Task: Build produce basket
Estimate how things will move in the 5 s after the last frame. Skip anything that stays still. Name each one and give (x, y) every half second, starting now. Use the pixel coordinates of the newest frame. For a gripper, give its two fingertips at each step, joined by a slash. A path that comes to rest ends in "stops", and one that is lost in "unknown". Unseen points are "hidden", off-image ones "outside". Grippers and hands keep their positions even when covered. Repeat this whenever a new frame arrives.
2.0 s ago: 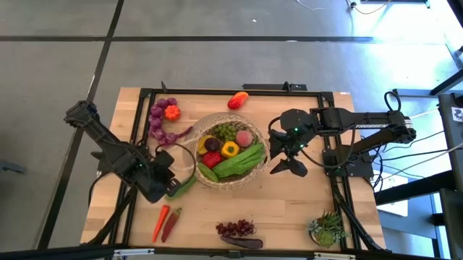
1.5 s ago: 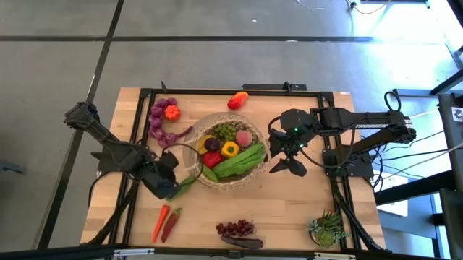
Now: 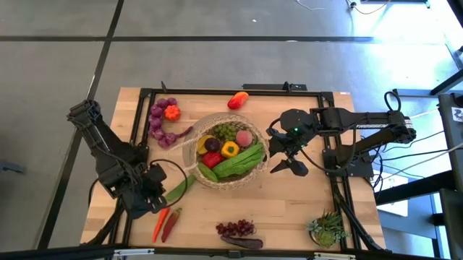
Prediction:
green cucumber: (179, 189) (180, 189) (180, 188) (180, 188) (180, 188) (181, 188) (181, 187) (178, 189) (176, 190) (186, 177) (200, 163)
robot's left gripper: (163, 187)/(166, 192) (163, 191)/(167, 201) (168, 193)/(173, 202) (171, 190)/(176, 199) (171, 185)/(176, 194) (174, 186)/(179, 194) (175, 187)/(180, 193) (171, 197)/(173, 201) (166, 200)/(168, 205) (172, 193)/(172, 198) (192, 164)/(193, 169)
robot's right gripper: (270, 173)/(264, 162) (270, 173)/(264, 162) (270, 173)/(264, 162) (270, 173)/(264, 162) (270, 173)/(264, 162) (270, 173)/(264, 162) (270, 173)/(264, 162) (270, 173)/(264, 162) (270, 173)/(264, 162) (268, 170)/(262, 159) (265, 153)/(262, 141)

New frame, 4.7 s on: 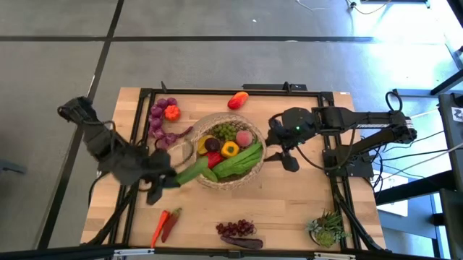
green cucumber: (190, 172) (206, 157) (225, 142) (228, 140) (229, 139) (229, 139) (229, 139) (228, 142) stops
robot's left gripper: (182, 178)/(182, 184) (198, 163)/(199, 168) (218, 147)/(220, 151) (221, 145)/(224, 149) (221, 145)/(224, 150) (221, 146)/(223, 150) (221, 145)/(224, 150) (219, 149)/(223, 154) stops
robot's right gripper: (263, 161)/(260, 149) (271, 151)/(268, 138) (276, 148)/(273, 136) stops

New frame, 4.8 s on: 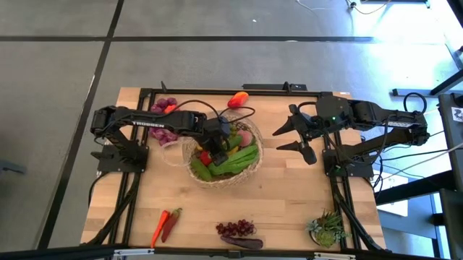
green cucumber: (228, 145) (228, 144) (232, 150) (231, 154) (225, 153) (224, 154) (217, 152) (214, 152) stops
red bell pepper: (208, 157) (208, 157) (208, 157) (210, 157) (205, 152) (204, 154) (200, 153) stops
pink peach: (244, 137) (244, 137) (244, 137) (245, 139) (242, 139) (239, 138) (236, 137) (232, 135) stops
yellow banana bunch: (202, 143) (202, 143) (202, 143) (203, 144) hidden hidden (194, 144) stops
robot's left gripper: (221, 151)/(224, 156) (221, 149)/(224, 154) (220, 149)/(225, 156) (223, 147)/(228, 155) (226, 139)/(230, 148) (222, 142)/(227, 151) (209, 132)/(215, 140) (202, 132)/(208, 140) (206, 136)/(212, 144) stops
robot's right gripper: (276, 149)/(273, 136) (276, 149)/(273, 136) (276, 149)/(273, 136) (276, 149)/(273, 136) (276, 149)/(273, 136) (276, 149)/(273, 136) (276, 149)/(273, 136) (276, 149)/(273, 136) (271, 146)/(268, 133) (242, 132)/(242, 121) (232, 131)/(233, 120)

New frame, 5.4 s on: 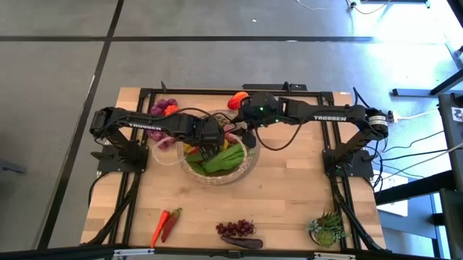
green cucumber: (212, 152) (210, 150) (208, 151) (208, 150) (206, 149) (200, 147) (197, 148) (196, 148) (196, 148) (198, 149) (201, 149)
woven basket: (216, 147) (213, 146) (211, 145) (211, 145) (210, 145) (206, 142) (204, 143) stops
green okra bunch: (224, 160) (222, 159) (221, 157) (220, 157) (219, 157) (215, 157) (212, 157) (211, 158) (211, 158) (212, 159) (215, 160)
small green gourd: (195, 167) (192, 164) (191, 165) (191, 164) (191, 163) (186, 160) (183, 160) (182, 160) (183, 160) stops
red bell pepper: (197, 152) (195, 149) (195, 149) (195, 149) (194, 147) stops
yellow banana bunch: (190, 144) (189, 142) (187, 142) (188, 141) (187, 140) (184, 136) (183, 136) (183, 136) (183, 136) hidden hidden
robot's left gripper: (203, 134)/(209, 143) (203, 129)/(209, 137) (202, 132)/(208, 141) (202, 130)/(207, 138) (204, 127)/(210, 135) (199, 125)/(205, 134) (199, 127)/(205, 135) (199, 127)/(206, 135) (200, 127)/(206, 135) (200, 125)/(205, 134) (210, 122)/(214, 133)
robot's right gripper: (231, 133)/(231, 123) (231, 135)/(231, 125) (233, 123)/(235, 112) (238, 129)/(242, 119) (233, 137)/(237, 127) (232, 140)/(236, 131) (229, 140)/(233, 132) (228, 139)/(233, 131) (229, 138)/(234, 131) (233, 134)/(233, 134) (237, 136)/(237, 136)

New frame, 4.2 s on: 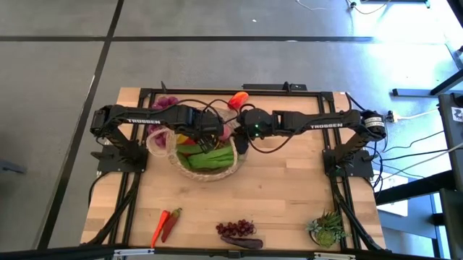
green cucumber: (197, 149) (199, 149) (202, 149) (204, 149) (206, 151) (203, 149) (204, 147) (206, 146) stops
green okra bunch: (211, 158) (213, 159) (216, 160) (218, 160) (219, 161) (219, 160) (222, 157) stops
robot's left gripper: (200, 127)/(206, 135) (202, 124)/(206, 134) (212, 123)/(215, 134) (217, 118)/(222, 129) (220, 116)/(224, 127) (219, 117)/(224, 128) (219, 114)/(224, 125) (224, 113)/(229, 124) (227, 114)/(231, 125) (228, 112)/(232, 123) (230, 107)/(234, 119)
robot's right gripper: (231, 136)/(233, 132) (235, 136)/(236, 135) (237, 137)/(237, 137) (239, 138)/(239, 138) (240, 138)/(240, 138) (242, 137)/(242, 137) (246, 130)/(246, 130) (247, 131)/(247, 131) (247, 137)/(247, 137) stops

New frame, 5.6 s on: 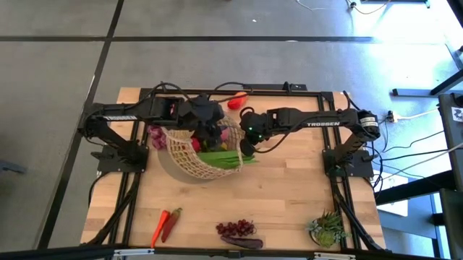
woven basket: (205, 142) (206, 139) (206, 135) (207, 133) (208, 138) (208, 137) (207, 137) (206, 134) (205, 130) stops
green okra bunch: (224, 159) (222, 157) (220, 154) (218, 153) (218, 158) (217, 158) (214, 158) (208, 154) (205, 150) stops
small green gourd: hidden hidden hidden (187, 151) (186, 155) (185, 154) (184, 150) (181, 145) (181, 141) stops
red bell pepper: (196, 144) (195, 141) (194, 138) (193, 136) (193, 142) (193, 142) (194, 138) (192, 131) (192, 127) stops
yellow bell pepper: (222, 146) (224, 142) (226, 138) (228, 136) (226, 142) (226, 142) (225, 141) hidden hidden hidden (221, 132)
pink peach: (222, 133) (225, 129) (229, 126) (231, 124) (230, 130) (229, 129) (229, 129) (228, 127) stops
robot's left gripper: (224, 114)/(227, 125) (219, 117)/(222, 128) (213, 118)/(217, 128) (212, 115)/(216, 125) (213, 119)/(217, 129) (212, 117)/(217, 127) (215, 112)/(220, 122) (220, 113)/(224, 123) (224, 118)/(228, 127) (227, 117)/(229, 127) (225, 113)/(229, 122)
robot's right gripper: (246, 139)/(246, 139) (244, 141)/(245, 139) (238, 136)/(240, 132) (241, 134)/(243, 131) (243, 134)/(244, 130) (231, 133)/(232, 128) (227, 160)/(225, 154) (215, 168)/(213, 163) (214, 160)/(212, 155) (223, 164)/(221, 159) (223, 170)/(220, 166)

